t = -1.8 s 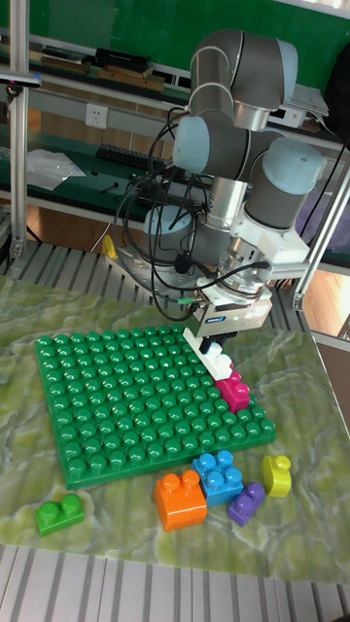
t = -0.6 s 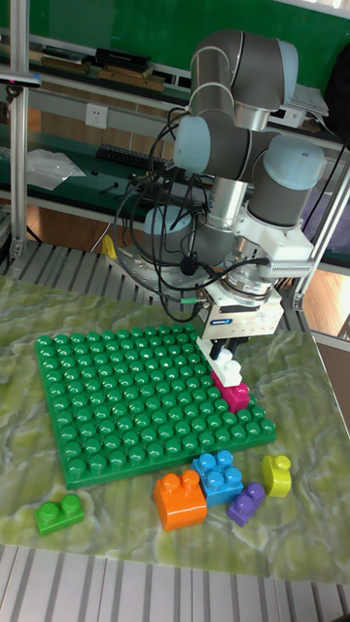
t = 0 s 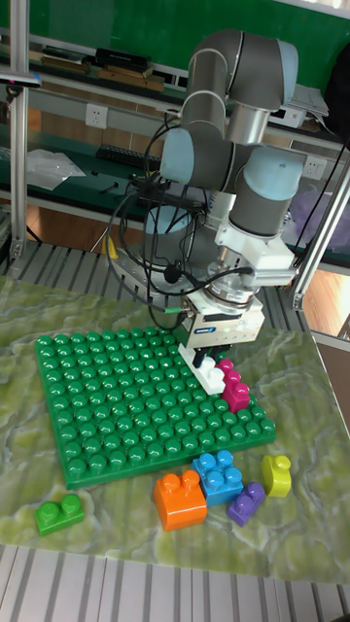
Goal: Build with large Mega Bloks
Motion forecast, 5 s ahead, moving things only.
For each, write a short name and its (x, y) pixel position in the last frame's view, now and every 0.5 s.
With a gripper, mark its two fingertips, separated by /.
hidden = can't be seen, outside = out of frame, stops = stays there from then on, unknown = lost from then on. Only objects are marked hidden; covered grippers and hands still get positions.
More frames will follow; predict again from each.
white four-stud block: (203, 368) (195, 369) (191, 371) (190, 373) (190, 373) stops
robot gripper: (196, 366)/(213, 363) (189, 368)/(205, 365) (185, 369)/(201, 366) (184, 371)/(200, 368) (185, 371)/(200, 368) (185, 372)/(201, 369) (185, 372)/(201, 369) stops

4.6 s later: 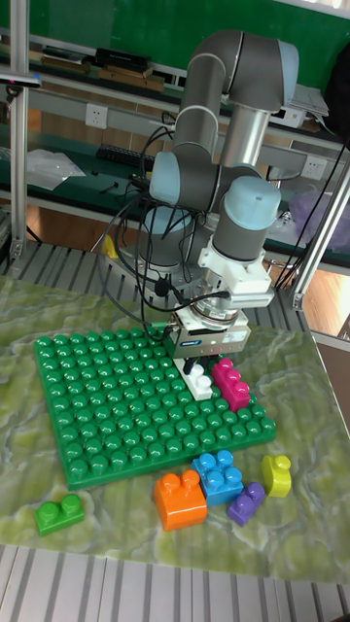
robot gripper: (186, 373)/(202, 370) (186, 374)/(202, 371) (186, 375)/(202, 371) (185, 375)/(203, 371) (184, 375)/(205, 370) (182, 374)/(207, 369) (181, 370)/(210, 364) (181, 365)/(213, 359) (186, 361)/(203, 359) (189, 364)/(201, 362) (191, 367)/(200, 366)

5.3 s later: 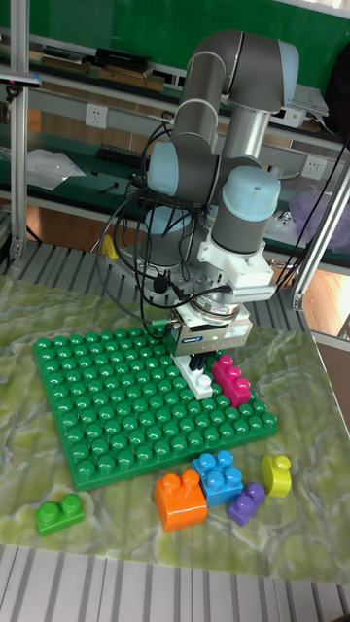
robot gripper: (193, 369)/(199, 368) (192, 371)/(199, 370) (192, 372)/(198, 371) (191, 374)/(198, 373) (190, 369)/(196, 368) (193, 360)/(200, 359) (215, 363)/(222, 362) (226, 387)/(234, 385) (234, 413)/(245, 411) (225, 424)/(244, 421) (215, 436)/(242, 432)

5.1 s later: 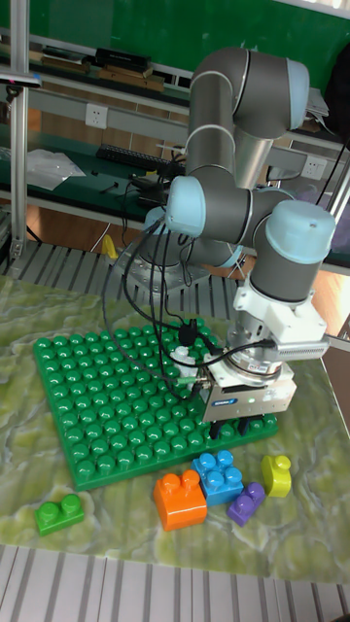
orange curved block: (180, 500) (180, 500) (180, 500) (180, 500) (179, 500) (178, 500) (175, 502) (171, 504) stops
robot gripper: (213, 438)/(242, 434) (210, 457)/(247, 451) (204, 471)/(251, 463) (199, 478)/(253, 467) (202, 482)/(255, 470) (198, 482)/(251, 471) (198, 482)/(248, 471) (202, 480)/(249, 470) (203, 481)/(247, 471) (202, 483)/(245, 474) (201, 485)/(243, 476)

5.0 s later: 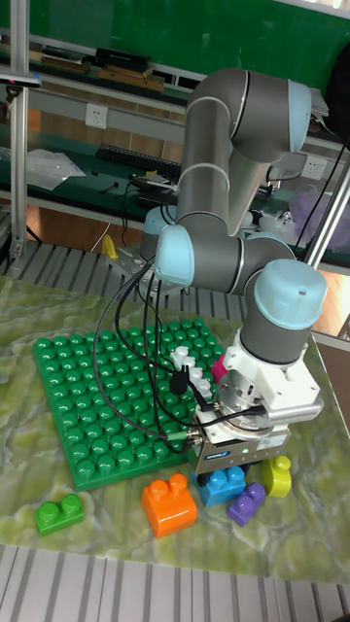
blue square block: (219, 480) (220, 477) (220, 470) (223, 450) (219, 431) (204, 413) (189, 395) (182, 386) (177, 378) (173, 371) (173, 369)
robot gripper: (201, 485)/(243, 476) (201, 481)/(244, 473) (202, 474)/(245, 468) (205, 455)/(249, 448) (201, 435)/(245, 428) (188, 417)/(229, 410) (174, 399)/(214, 392) (167, 389)/(205, 382) (162, 381)/(198, 373) (158, 374)/(194, 368) (157, 371)/(193, 366)

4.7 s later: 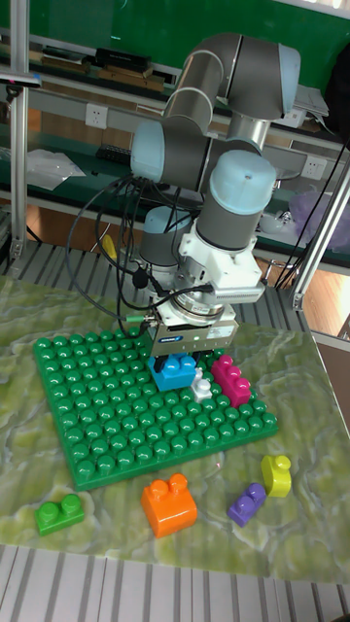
blue square block: (173, 368) (173, 369) (172, 369) (172, 371) (172, 374) (171, 377) (170, 374) (169, 371) (167, 368) stops
robot gripper: (157, 371)/(193, 366) (157, 372)/(193, 366) (157, 372)/(193, 366) (157, 374)/(193, 368) (157, 377)/(193, 371) (156, 379)/(193, 374) (155, 377)/(191, 372) (153, 374)/(190, 369) (151, 371)/(188, 366) stops

